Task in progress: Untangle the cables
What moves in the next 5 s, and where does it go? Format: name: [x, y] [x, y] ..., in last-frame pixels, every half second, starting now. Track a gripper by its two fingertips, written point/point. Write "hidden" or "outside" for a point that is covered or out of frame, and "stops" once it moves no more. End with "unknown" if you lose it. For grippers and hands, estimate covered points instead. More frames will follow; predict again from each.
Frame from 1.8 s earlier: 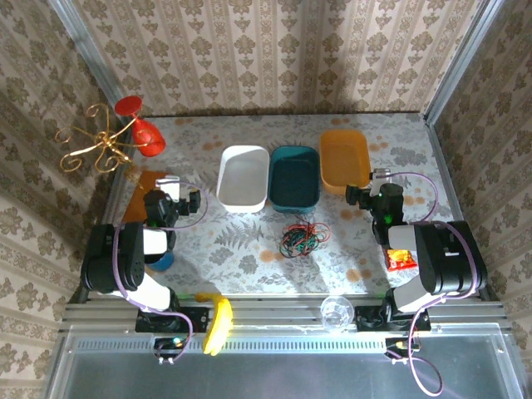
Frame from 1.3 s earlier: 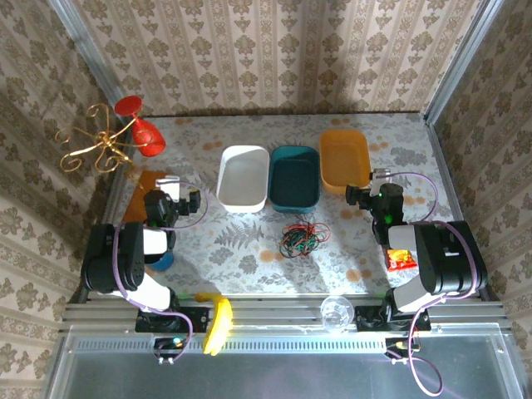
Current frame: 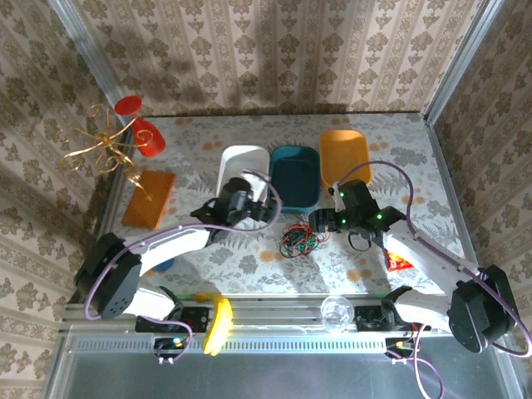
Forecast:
red cable: [309, 234] [309, 234] [327, 225] [345, 216] [368, 208] [399, 203] [441, 208] [406, 189] [372, 169] [347, 160] [338, 167]
red cable: [307, 236] [307, 236] [310, 234] [314, 231] [320, 228] [329, 224] [321, 242] [323, 240] [325, 237] stops
red cable: [303, 237] [303, 237] [304, 234] [304, 232] [304, 230] [301, 229] [284, 226] [285, 224] stops
black cable: [301, 235] [301, 235] [303, 234] [305, 233] [305, 232] [303, 231] [286, 227] [288, 224] [289, 222] stops
bundle of green and black cables: [300, 240] [300, 240] [302, 237] [303, 234] [303, 233] [300, 233] [283, 229] [284, 227] stops
robot's left gripper: [248, 186]/[274, 200] [285, 216]/[303, 238] [296, 226]/[304, 237] [303, 225]/[303, 226] [300, 226]/[301, 226] [295, 227]/[295, 227] [273, 226]/[274, 226] [274, 224]/[275, 224] [278, 218]/[278, 218] stops
robot's right gripper: [313, 221]/[335, 220] [317, 236]/[325, 235] [322, 228]/[323, 228] [348, 206]/[348, 206] [408, 195]/[409, 195] [452, 188]/[453, 189] [470, 206]/[470, 207] [421, 199]/[422, 199] [383, 160]/[383, 160] [352, 143]/[353, 143] [346, 157]/[355, 162]

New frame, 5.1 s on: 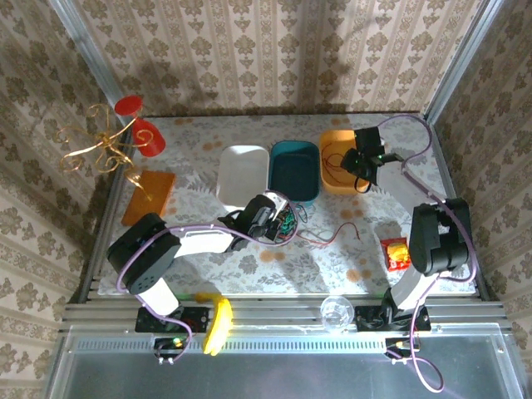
red cable: [326, 236] [326, 236] [326, 236] [337, 231] [366, 219] [395, 206] [401, 187] [379, 165] [361, 153] [359, 143] [361, 133]
red cable: [285, 221] [285, 221] [285, 221] [284, 221] [283, 221] [281, 221] [285, 224] [290, 227] stops
robot's right gripper: [348, 163]/[360, 168] [321, 209]/[336, 209] [304, 246]/[316, 241] [311, 241]/[311, 241] [360, 209]/[361, 210] [403, 209]/[403, 210] [424, 199]/[424, 199] [378, 151]/[379, 151] [358, 133]/[359, 134] [347, 138]/[348, 138] [364, 127]/[365, 127]

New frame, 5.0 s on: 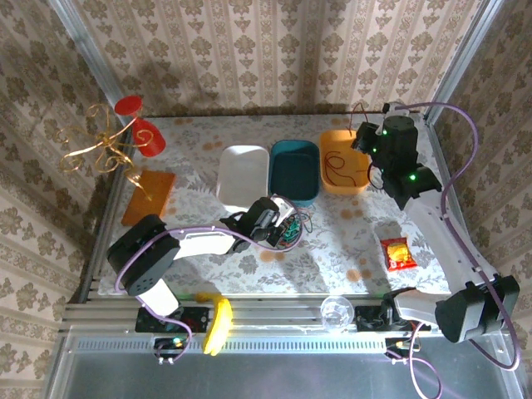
red cable: [361, 133] [353, 148] [346, 157] [343, 160] stops
robot's right gripper: [364, 127]/[365, 127] [354, 143]/[355, 143] [349, 138]/[349, 138] [346, 159]/[346, 159] [347, 157]/[357, 162] [352, 154]/[364, 161] [327, 176]/[339, 180] [312, 213]/[321, 215] [311, 219]/[319, 223] [308, 218]/[314, 220] [305, 221]/[306, 221]

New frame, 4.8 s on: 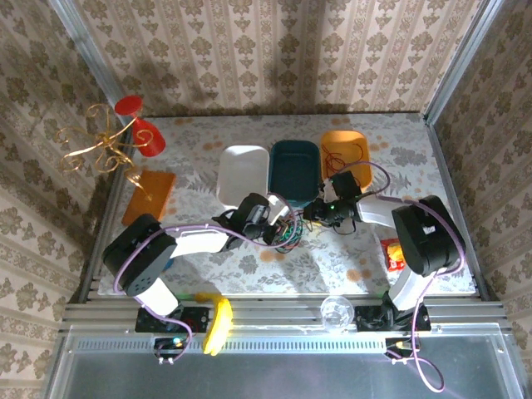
red cable: [291, 229] [310, 223] [329, 216] [363, 206] [394, 174] [376, 106] [353, 140] [337, 161] [330, 161] stops
robot's left gripper: [284, 226]/[285, 226] [285, 225]/[286, 225] [273, 223]/[276, 225] [271, 228]/[274, 230] [276, 230]/[278, 232] [278, 232]/[280, 234] [278, 232]/[281, 234] [281, 234]/[283, 236] stops
robot's right gripper: [303, 219]/[309, 221] [318, 212]/[318, 212] [362, 202]/[363, 202] [416, 198]/[417, 199] [440, 157]/[441, 158] [396, 97]/[397, 97] [373, 115]/[373, 115] [366, 160]/[367, 160] [355, 163]/[355, 164] [354, 158]/[366, 161] [348, 150]/[361, 153]

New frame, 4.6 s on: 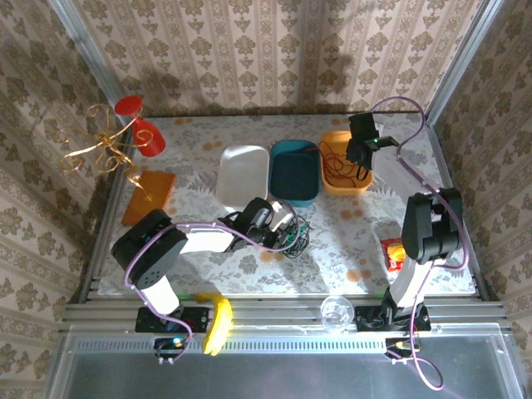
red cable: [331, 159] [331, 159] [331, 159] [331, 159] [331, 159] [331, 159] [331, 159] [332, 159] [334, 160] [340, 163] [344, 165]
robot's right gripper: [356, 154]/[369, 157] [341, 151]/[353, 154] [318, 149]/[328, 150] [318, 155]/[326, 156] [321, 155]/[323, 155] [321, 156]/[322, 156] [320, 156]/[324, 156] [322, 154]/[323, 154] [325, 153]/[325, 153] [337, 158]/[338, 158] [351, 159]/[351, 159]

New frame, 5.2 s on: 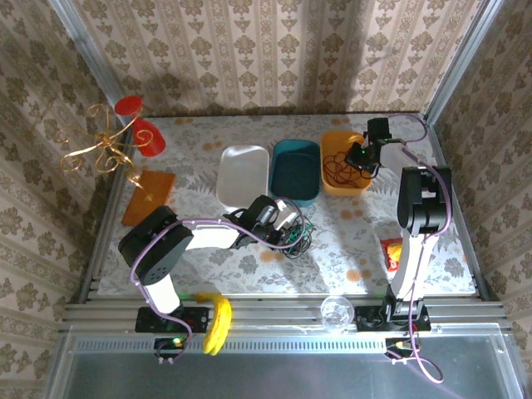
black cable: [297, 233] [297, 233] [298, 231] [297, 230] [295, 229] [304, 218] [341, 196] [364, 121] [335, 136] [306, 150] [289, 162]
robot's left gripper: [286, 234]/[288, 236] [286, 234]/[288, 235] [286, 231]/[288, 233] [281, 230]/[283, 231] [281, 229]/[283, 231] [283, 228]/[285, 230] [278, 233]/[280, 235] [277, 232]/[278, 234] stops
robot's right gripper: [348, 163]/[349, 164] [340, 167]/[342, 168] [349, 144]/[359, 149] [312, 203]/[322, 204] [302, 221]/[304, 221] [332, 192]/[333, 192] [382, 165]/[382, 166] [388, 112]/[389, 113] [351, 94]/[351, 94] [313, 144]/[313, 144] [304, 160]/[304, 160]

